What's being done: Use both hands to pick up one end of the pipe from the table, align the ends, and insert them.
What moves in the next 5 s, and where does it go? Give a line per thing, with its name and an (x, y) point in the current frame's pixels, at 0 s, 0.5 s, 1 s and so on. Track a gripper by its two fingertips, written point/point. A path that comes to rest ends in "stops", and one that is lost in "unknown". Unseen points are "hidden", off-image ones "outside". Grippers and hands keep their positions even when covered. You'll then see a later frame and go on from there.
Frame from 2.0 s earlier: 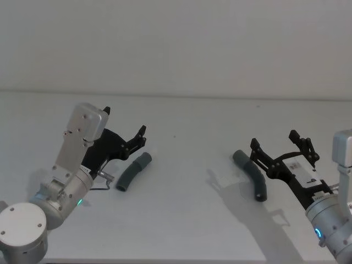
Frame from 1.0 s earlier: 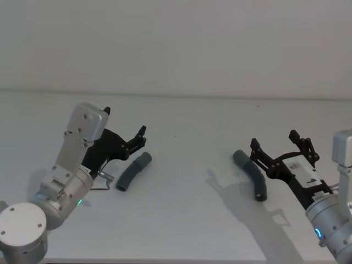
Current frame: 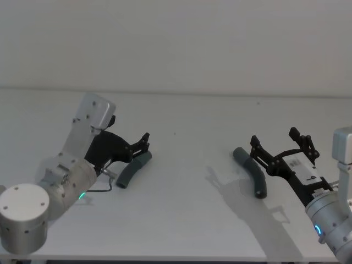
robot's left gripper: (114, 118)/(146, 136) (114, 122)/(145, 140) (118, 128)/(146, 146) (121, 134)/(148, 152) (120, 140)/(146, 158) (121, 143)/(146, 160) (122, 146)/(147, 164) (122, 149)/(147, 166) (123, 151)/(146, 166) (129, 155)/(141, 162) (130, 156)/(139, 162)

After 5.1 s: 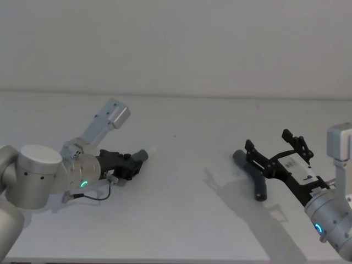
gray hose with white connector: (132, 162) (132, 160) (132, 160) (132, 160) (132, 161) (132, 162) (132, 162) (132, 162) (132, 156) (135, 146) (141, 147)
gray corrugated hose: (253, 173) (253, 171) (253, 171) (253, 171) (253, 172) (253, 173) (253, 173) (251, 175) (251, 171) (250, 165) (246, 168)
robot's left gripper: (130, 156)/(139, 162) (130, 156)/(139, 162) (130, 156)/(139, 162) (130, 156)/(139, 162) (130, 156)/(139, 162) (130, 156)/(139, 162) (130, 156)/(139, 162) (130, 156)/(139, 162) (130, 151)/(139, 158) (132, 132)/(141, 139) (140, 125)/(148, 135)
robot's right gripper: (250, 145)/(285, 135) (242, 157)/(273, 145) (242, 170)/(270, 159) (242, 175)/(268, 164) (241, 178)/(267, 167) (240, 182)/(265, 171) (245, 181)/(260, 174) (249, 180)/(257, 176) (248, 176)/(256, 172) (251, 166)/(259, 161) (251, 172)/(258, 165)

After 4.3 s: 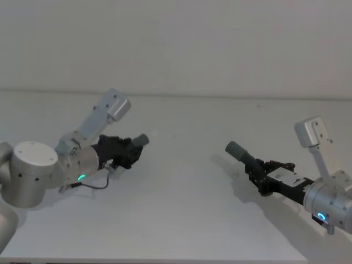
gray hose with white connector: (132, 146) (139, 147) (145, 147) (151, 148) (153, 153) (156, 157) (158, 157) (161, 158) (162, 160) (163, 164) (163, 166)
gray corrugated hose: (251, 164) (248, 167) (244, 170) (240, 173) (235, 176) (229, 179) (227, 176) (224, 173) (223, 172) stops
robot's left gripper: (130, 140)/(139, 147) (137, 125)/(145, 134) (145, 129)/(152, 140) (152, 140)/(156, 152) (156, 146)/(159, 159) (158, 148)/(161, 161) (161, 150)/(164, 163) (164, 152)/(166, 165) (165, 154)/(167, 166) (166, 158)/(168, 170) (166, 162)/(168, 175)
robot's right gripper: (249, 169)/(257, 164) (252, 168)/(259, 162) (248, 177)/(254, 169) (240, 180)/(246, 171) (234, 184)/(240, 175) (229, 187)/(235, 178) (226, 186)/(232, 178) (224, 183)/(230, 175) (222, 182)/(228, 173) (222, 179)/(227, 170) (219, 180)/(224, 171)

